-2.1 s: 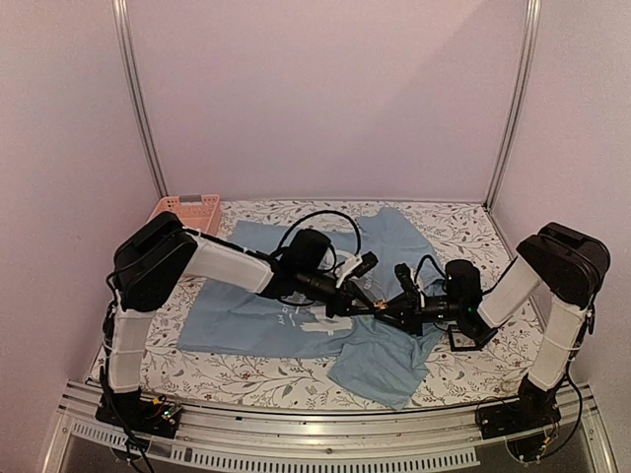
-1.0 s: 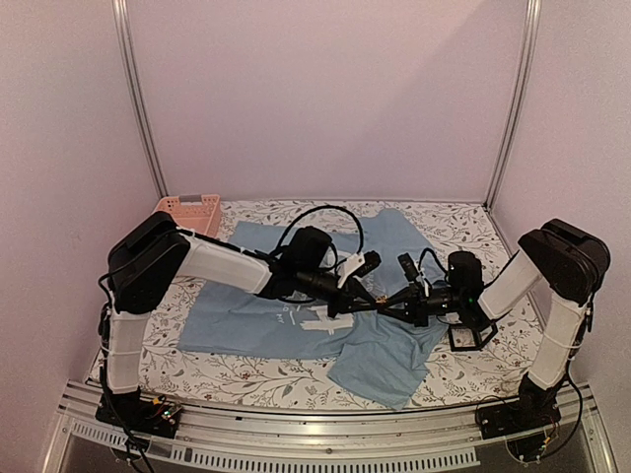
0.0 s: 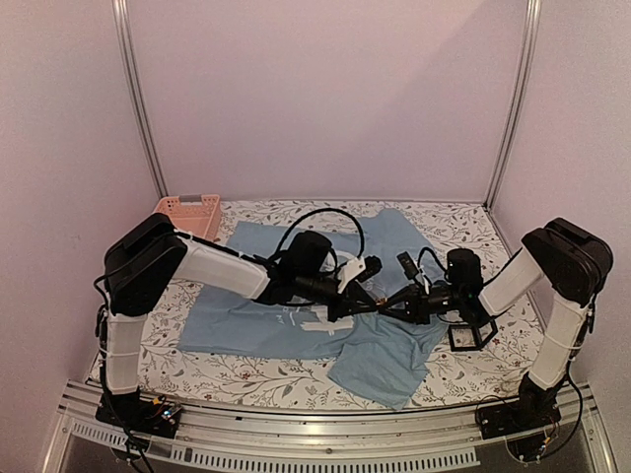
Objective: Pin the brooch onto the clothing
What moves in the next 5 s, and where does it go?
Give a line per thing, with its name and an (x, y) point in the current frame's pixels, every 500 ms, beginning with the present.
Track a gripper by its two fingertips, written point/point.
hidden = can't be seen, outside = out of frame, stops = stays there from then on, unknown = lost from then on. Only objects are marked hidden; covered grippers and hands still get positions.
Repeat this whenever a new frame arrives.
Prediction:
small sparkly brooch: (381, 303) (380, 305) (382, 308) (382, 307) (381, 305) (380, 304) (380, 305) (380, 305) (382, 306) (378, 320) hidden
robot's left gripper: (377, 309)/(377, 309) (376, 311)/(376, 311) (375, 314)/(375, 314) (376, 313)/(376, 313) (376, 313)/(376, 313) (376, 312)/(376, 312) (375, 312)/(375, 312) (375, 312)/(375, 312) (374, 311)/(374, 311) (370, 324)/(370, 324) (366, 330)/(366, 339)
robot's right gripper: (380, 309)/(380, 307) (383, 309)/(383, 306) (390, 305)/(389, 297) (386, 314)/(386, 304) (381, 313)/(381, 305) (380, 309)/(380, 304) (382, 310)/(382, 306) (383, 309)/(383, 304) (393, 304)/(393, 297) (399, 281)/(407, 279) (406, 291)/(417, 291)

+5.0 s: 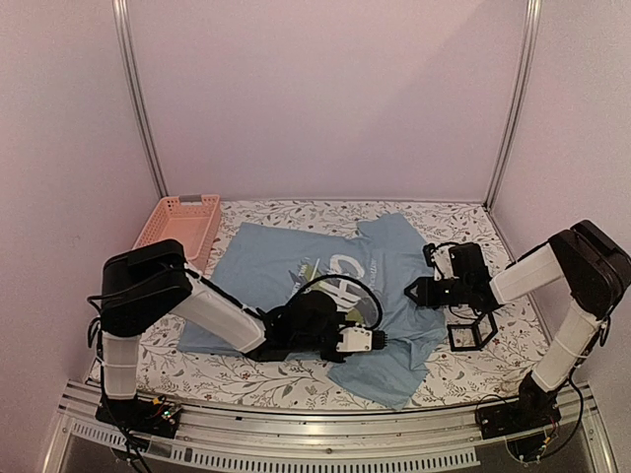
small sparkly brooch: hidden hidden (378, 333) (378, 333) (371, 327) (364, 316) (364, 315) (364, 315) hidden (364, 315) (371, 318)
blue printed T-shirt: (328, 303) (328, 304) (328, 303) (328, 303) (326, 297) stops
robot's left gripper: (366, 330)/(366, 339) (363, 323)/(363, 350) (340, 286)/(348, 307) (267, 244)/(278, 246) (252, 248)/(263, 247) (250, 234)/(262, 231) (237, 232)/(254, 229) (210, 300)/(227, 293) (196, 311)/(220, 296) (178, 319)/(199, 302) (190, 313)/(191, 313)
robot's right gripper: (406, 291)/(417, 291) (406, 275)/(418, 275) (407, 258)/(418, 259) (409, 229)/(419, 229) (403, 237)/(407, 237) (397, 221)/(401, 222) (399, 209)/(404, 210) (365, 302)/(365, 301) (369, 378)/(377, 373) (383, 394)/(403, 385) (400, 404)/(400, 404)

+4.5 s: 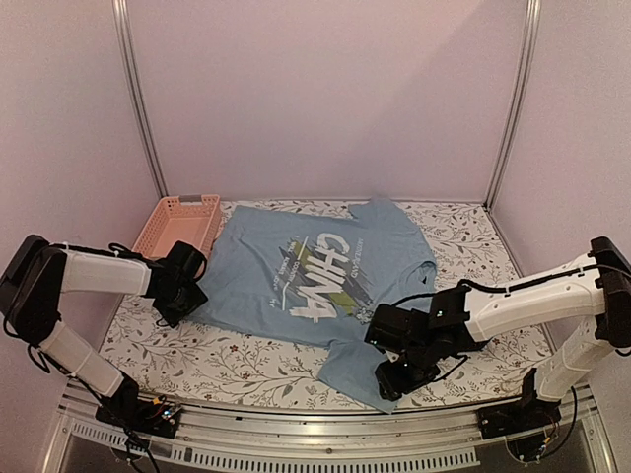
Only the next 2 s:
small sparkly brooch: (364, 315) (372, 318) (376, 324) stops
robot's left gripper: (179, 318)/(198, 302) (191, 314)/(191, 314) (185, 329)/(185, 328) (181, 335)/(182, 334) (160, 322)/(184, 304)
robot's right gripper: (382, 396)/(402, 387) (403, 405)/(403, 405) (422, 416)/(422, 416) (424, 420)/(431, 419) (397, 298)/(429, 303)

